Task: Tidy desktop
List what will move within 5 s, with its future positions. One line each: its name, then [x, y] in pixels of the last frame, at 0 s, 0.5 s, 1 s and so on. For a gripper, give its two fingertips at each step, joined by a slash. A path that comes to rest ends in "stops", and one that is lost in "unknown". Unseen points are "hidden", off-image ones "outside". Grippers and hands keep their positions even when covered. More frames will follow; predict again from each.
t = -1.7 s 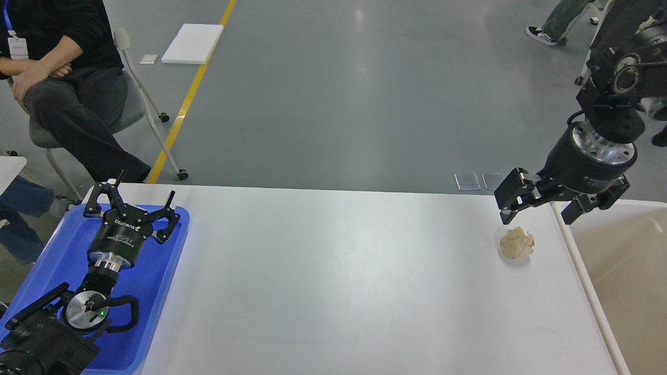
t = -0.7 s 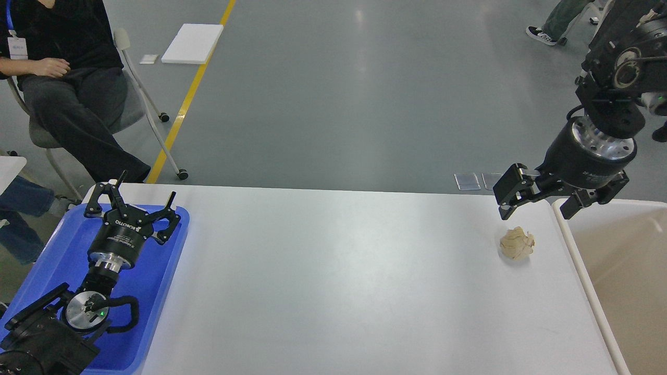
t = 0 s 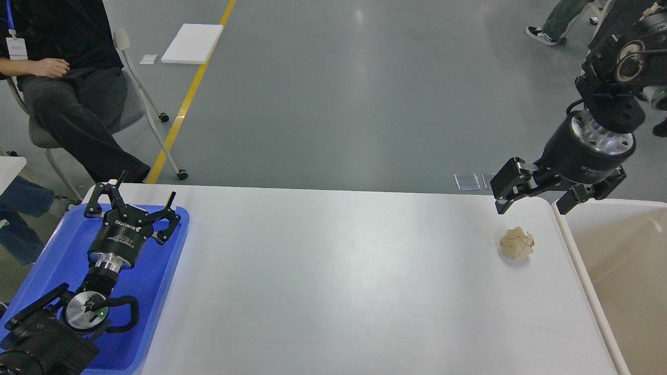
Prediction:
robot's right gripper: [490, 199]/[544, 202] [469, 192]/[519, 198] [477, 178]/[524, 186] [489, 173]/[534, 183] [486, 186]/[529, 197] [489, 207]/[532, 212] [496, 224]/[537, 229] [502, 224]/[542, 230] [498, 228]/[538, 234] [501, 229]/[539, 235] [495, 233]/[534, 240]

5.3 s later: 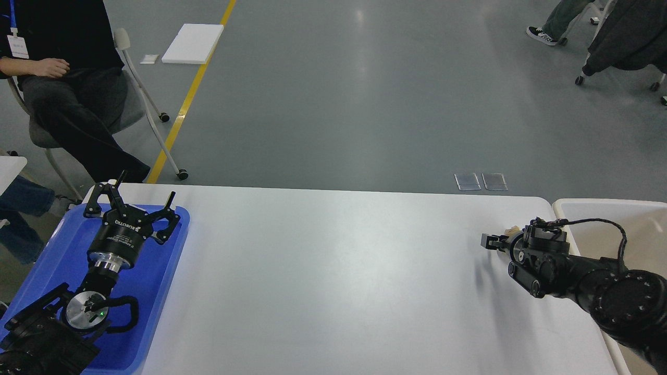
crumpled beige paper ball: [514, 243] [514, 246] [515, 249] [509, 245] [513, 226] [529, 200] [550, 194] [566, 176] [573, 170] hidden hidden
robot's right gripper: [492, 230]/[529, 237] [508, 236]/[510, 236] [510, 243]/[510, 243] [502, 236]/[502, 236] [507, 214]/[507, 214] [522, 188]/[522, 188] [537, 180]/[537, 180] [547, 155]/[547, 155] [596, 164]/[596, 164] outside outside

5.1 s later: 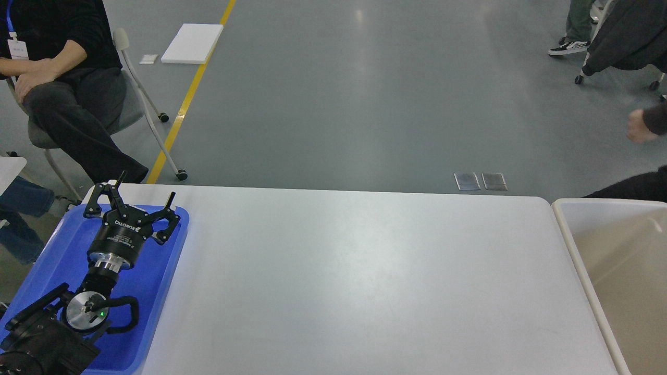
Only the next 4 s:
robot's right gripper: outside outside [663, 269]/[663, 269] [654, 273]/outside [654, 244]/outside [648, 231]/outside [633, 192]/[655, 229] [592, 127]/[581, 166] [520, 129]/[495, 164]

